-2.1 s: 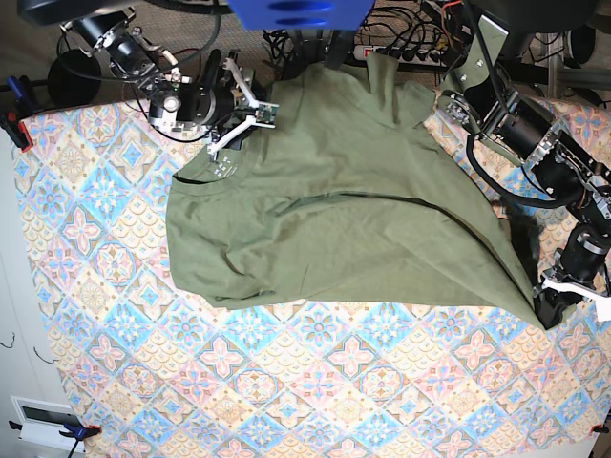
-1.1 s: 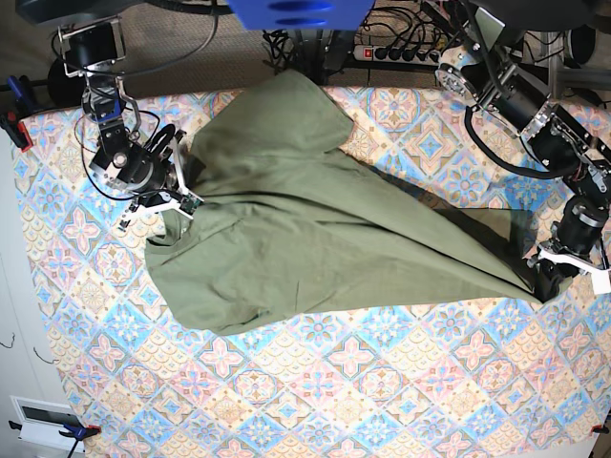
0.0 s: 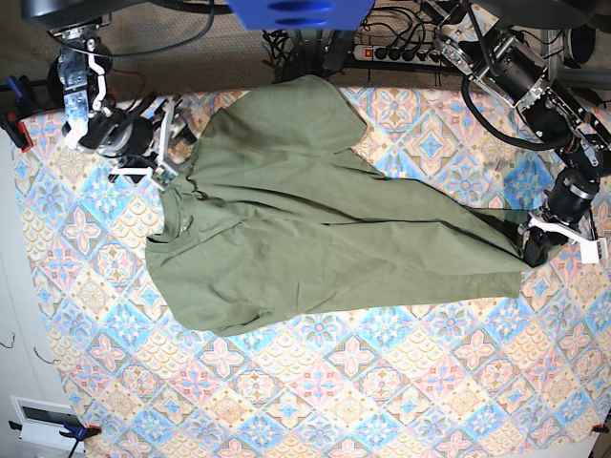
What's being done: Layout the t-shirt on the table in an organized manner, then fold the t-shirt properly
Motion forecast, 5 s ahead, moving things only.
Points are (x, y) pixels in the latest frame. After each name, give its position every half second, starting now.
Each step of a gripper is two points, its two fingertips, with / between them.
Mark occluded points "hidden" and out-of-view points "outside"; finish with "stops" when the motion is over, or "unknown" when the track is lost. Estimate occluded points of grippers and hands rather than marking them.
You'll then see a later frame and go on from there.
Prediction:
olive green t-shirt: (308, 224) (308, 224) (308, 224) (308, 224) (308, 224) (307, 224) (305, 223) (319, 238) (333, 253) (335, 277) (365, 328)
robot's left gripper: (524, 255)/(524, 255) (525, 256)/(524, 256) (529, 256)/(528, 257) (529, 258)/(528, 258) (529, 258)/(529, 258) (530, 259)/(530, 259) (536, 241)/(535, 241) (566, 193)/(565, 193) (575, 239)/(574, 239) (553, 322)/(552, 322) (559, 419)/(559, 419)
robot's right gripper: (187, 133)/(168, 154) (195, 119)/(186, 141) (201, 127)/(195, 150) (193, 111)/(190, 133) (205, 102)/(202, 124) (234, 112)/(231, 135) (224, 137)/(224, 139) (234, 101)/(233, 103) (216, 240)/(215, 242) (193, 362)/(192, 363) (191, 448)/(186, 450)

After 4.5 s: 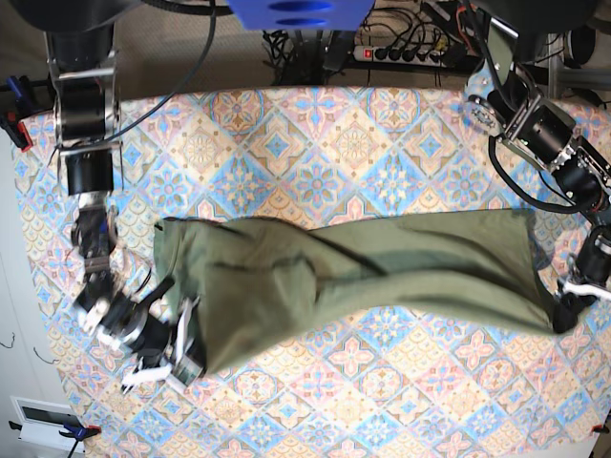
olive green t-shirt: (335, 277) (365, 328) (371, 343) (369, 341) (369, 341) (369, 341) (369, 341) (369, 341) (368, 341) (361, 337) (367, 317)
robot's left gripper: (553, 322)/(552, 322) (559, 419)/(559, 419) (538, 358)/(522, 371) (558, 276)/(543, 289) (545, 280)/(528, 293) (519, 286)/(498, 293) (556, 264)/(539, 278) (541, 266)/(523, 278) (507, 279)/(505, 280) (455, 252)/(454, 252) (521, 239)/(520, 239)
robot's right gripper: (193, 362)/(192, 363) (191, 448)/(186, 450) (208, 348)/(184, 360) (221, 289)/(200, 306) (224, 273)/(203, 291) (214, 280)/(193, 295) (212, 283)/(191, 299) (216, 281)/(195, 297) (212, 277)/(190, 293) (195, 256)/(172, 271) (189, 255)/(164, 269)

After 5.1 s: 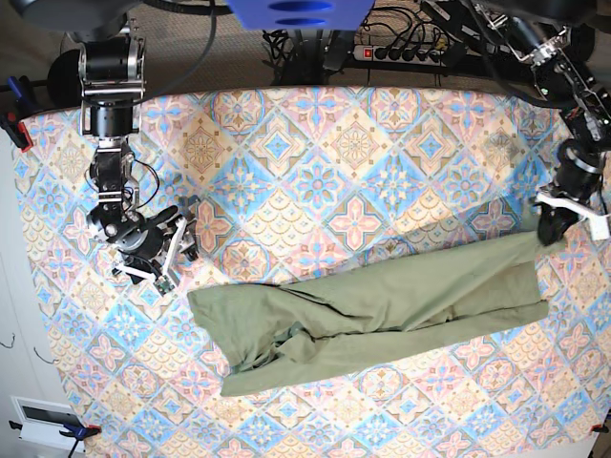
olive green t-shirt: (368, 313) (391, 298) (391, 298) (391, 298) (391, 298) (391, 298) (375, 304) (387, 295) (409, 282) stops
robot's left gripper: (536, 229)/(535, 229) (541, 187)/(526, 198) (561, 204)/(540, 210) (546, 209)/(525, 213) (562, 203)/(543, 209) (534, 200)/(522, 203) (469, 242)/(469, 242) (576, 206)/(576, 207) (578, 187)/(559, 198) (598, 165)/(580, 176) (574, 166)/(556, 176)
robot's right gripper: (189, 254)/(165, 268) (192, 240)/(168, 255) (194, 246)/(170, 261) (194, 245)/(170, 260) (194, 245)/(170, 260) (194, 248)/(170, 263) (185, 256)/(160, 269) (163, 260)/(136, 271) (176, 245)/(150, 259) stops

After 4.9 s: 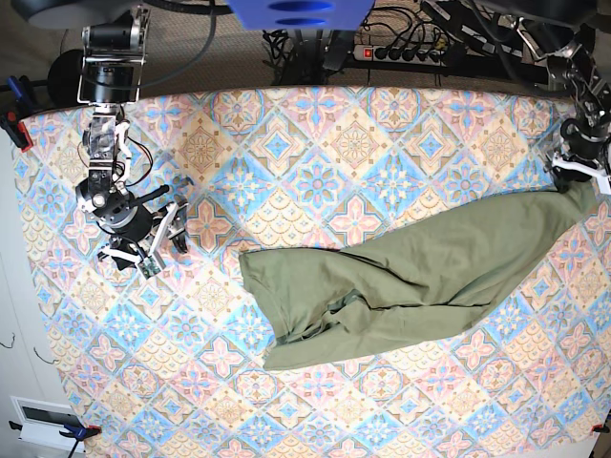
olive green t-shirt: (411, 281) (409, 281) (403, 283) (404, 283) (405, 282) (406, 281) (406, 281) (389, 279) (334, 265) (302, 255) (303, 253)
robot's left gripper: (575, 170)/(557, 179) (553, 175)/(549, 178) (484, 171)/(482, 171) (545, 170)/(544, 169) (551, 165)/(550, 165) (552, 166)/(551, 166) (552, 166)/(551, 166) (535, 182)/(534, 182) (508, 216)/(506, 215) (506, 205)/(505, 205) (487, 204)/(486, 204)
robot's right gripper: (179, 243)/(154, 257) (178, 244)/(152, 258) (178, 242)/(152, 256) (206, 225)/(182, 243) (238, 249)/(215, 264) (259, 251)/(236, 265) (253, 268)/(252, 268) (197, 293)/(196, 294) (73, 311)/(71, 312) (123, 301)/(119, 302) (129, 235)/(106, 239)

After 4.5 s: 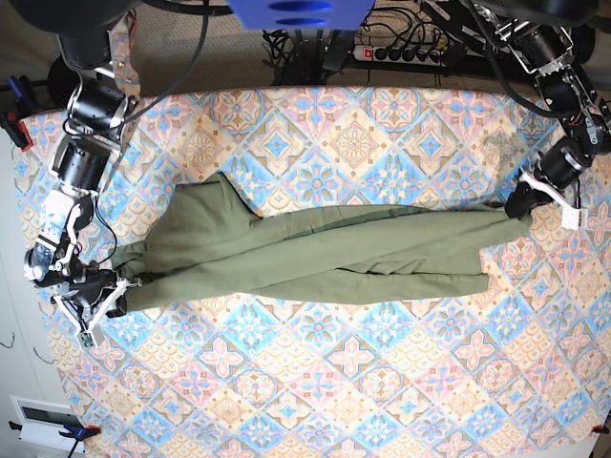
olive green t-shirt: (302, 255) (303, 253) (303, 251) (304, 251) (306, 252) (305, 252) (303, 247) (301, 233) (298, 220) (298, 211) (298, 210)
robot's left gripper: (506, 205)/(505, 205) (487, 204)/(486, 204) (487, 205)/(486, 204) (487, 204)/(486, 204) (487, 204)/(486, 204) (487, 204)/(486, 204) (487, 204)/(486, 204) (489, 194)/(488, 193) (485, 154)/(484, 153) (467, 105)/(461, 101) (496, 109)/(477, 102)
robot's right gripper: (123, 301)/(119, 302) (129, 235)/(106, 239) (150, 227)/(130, 228) (165, 240)/(146, 239) (161, 260)/(148, 260) (167, 268)/(151, 266) (173, 249)/(163, 246) (138, 233)/(136, 233) (94, 187)/(91, 187) (91, 166)/(88, 166) (91, 167)/(88, 167)

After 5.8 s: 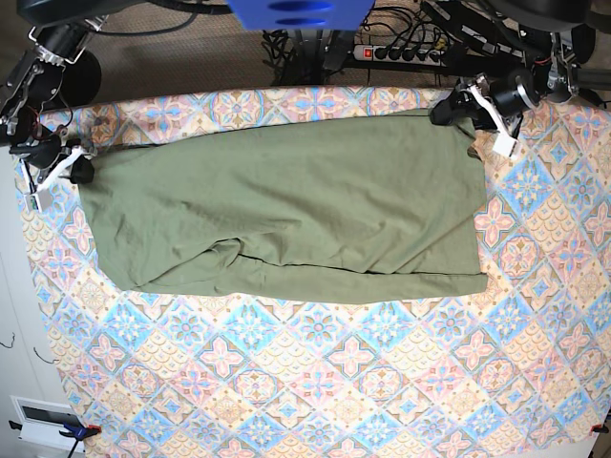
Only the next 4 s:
olive green t-shirt: (298, 210) (302, 202) (310, 201) stops
robot's left gripper: (449, 109)/(432, 103) (445, 96)/(443, 96) (509, 128)/(508, 127) (483, 100)/(477, 97) (482, 101)/(476, 97) (483, 101)/(476, 98) (483, 103)/(477, 100) (480, 106)/(474, 104) (461, 104)/(460, 104)
robot's right gripper: (92, 168)/(89, 168) (89, 169)/(86, 169) (75, 182)/(71, 182) (80, 164)/(76, 165) (137, 148)/(120, 156) (173, 162)/(156, 173) (199, 151)/(185, 161) (148, 183)/(144, 184) (124, 163)/(119, 165)

